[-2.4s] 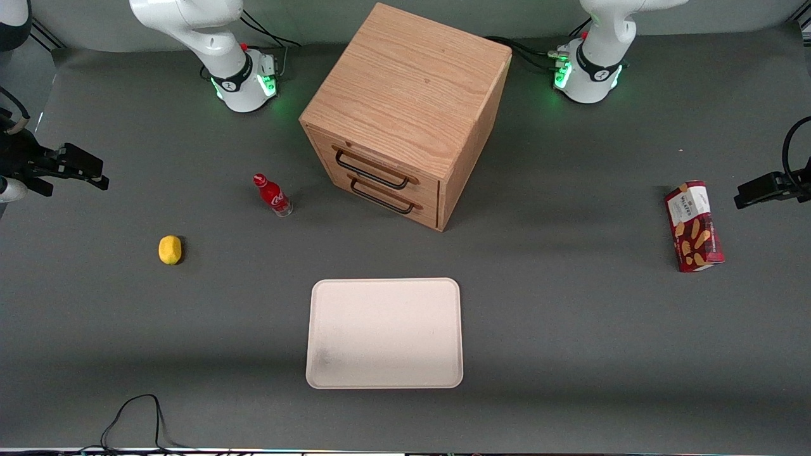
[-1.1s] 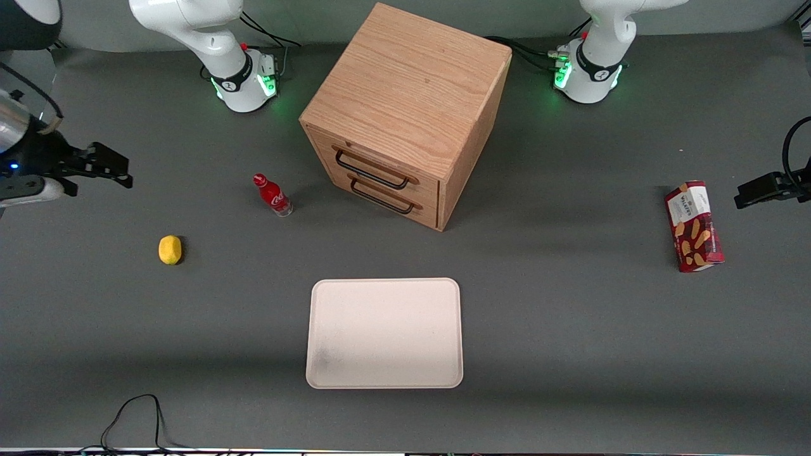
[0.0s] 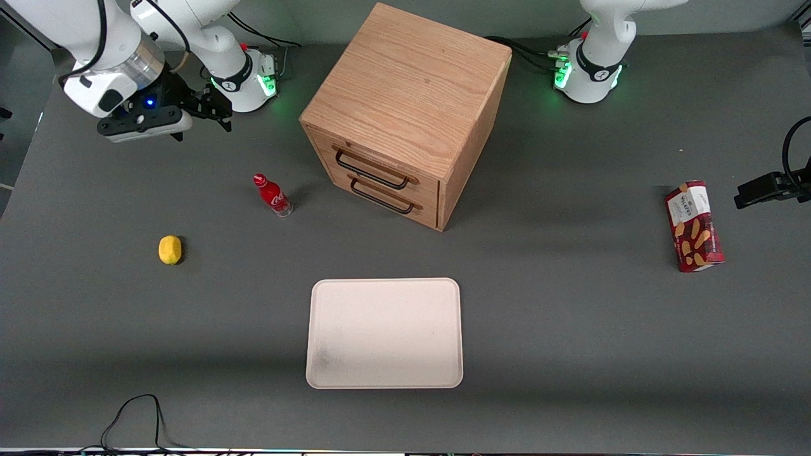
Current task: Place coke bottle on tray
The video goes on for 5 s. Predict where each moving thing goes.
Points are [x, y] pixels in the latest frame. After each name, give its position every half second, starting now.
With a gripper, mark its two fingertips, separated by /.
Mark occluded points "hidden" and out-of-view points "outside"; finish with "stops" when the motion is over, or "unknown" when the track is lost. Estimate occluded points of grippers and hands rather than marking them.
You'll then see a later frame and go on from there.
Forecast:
red coke bottle: [272, 195] [272, 195] [272, 195] [272, 195] [272, 195] [272, 195] [272, 195] [272, 195] [272, 195] [258, 188] [224, 170]
gripper: [184, 136]/[229, 128] [190, 122]/[233, 115] [201, 131]/[243, 124] [222, 156]/[261, 149] [236, 173]/[273, 166] [241, 184]/[277, 178] [247, 188]/[282, 182] [251, 190]/[281, 185] [260, 190]/[272, 189] [244, 183]/[257, 182] [197, 158]/[213, 157]

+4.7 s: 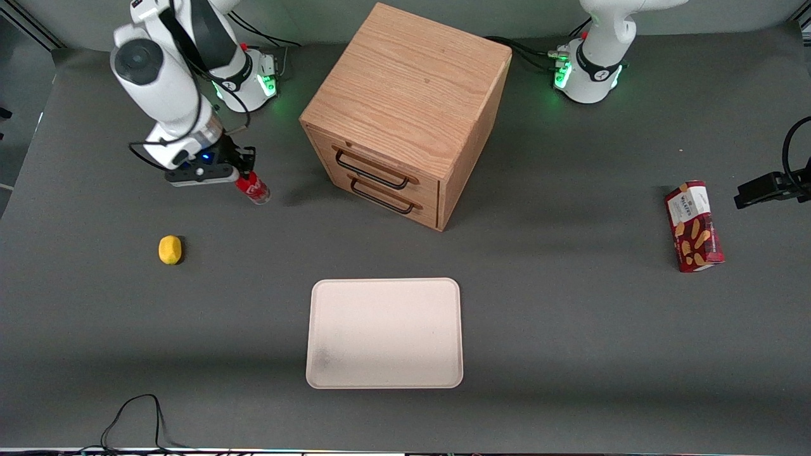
red coke bottle: [251, 185] [210, 161] [223, 184] [259, 240] [284, 289] [300, 315] [314, 335] [320, 342] stops
gripper: [230, 177]/[244, 176] [185, 149]/[201, 148] [196, 168]/[213, 166] [235, 238]/[253, 237] [260, 288]/[278, 287] [275, 313]/[292, 312] [295, 335]/[310, 334] [303, 343]/[317, 342] [300, 345]/[322, 345] [284, 336]/[323, 338] [221, 271]/[266, 275]

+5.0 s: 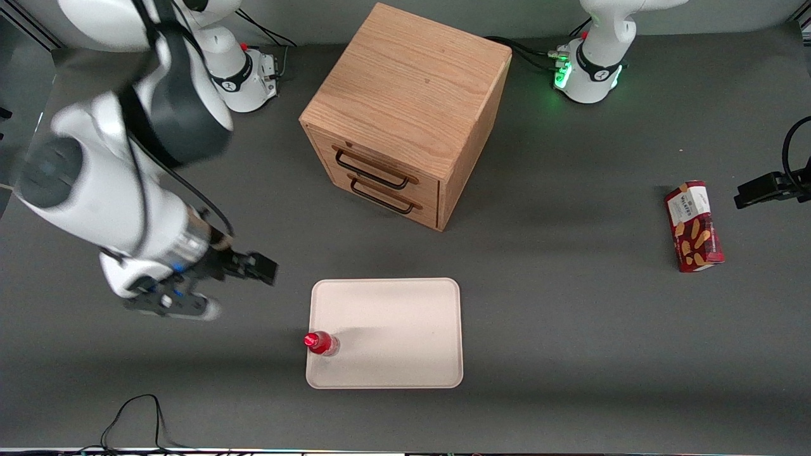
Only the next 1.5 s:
gripper: [227, 277]/[273, 281] [132, 209]/[177, 211] [67, 195]/[114, 193] [54, 193]/[103, 190]

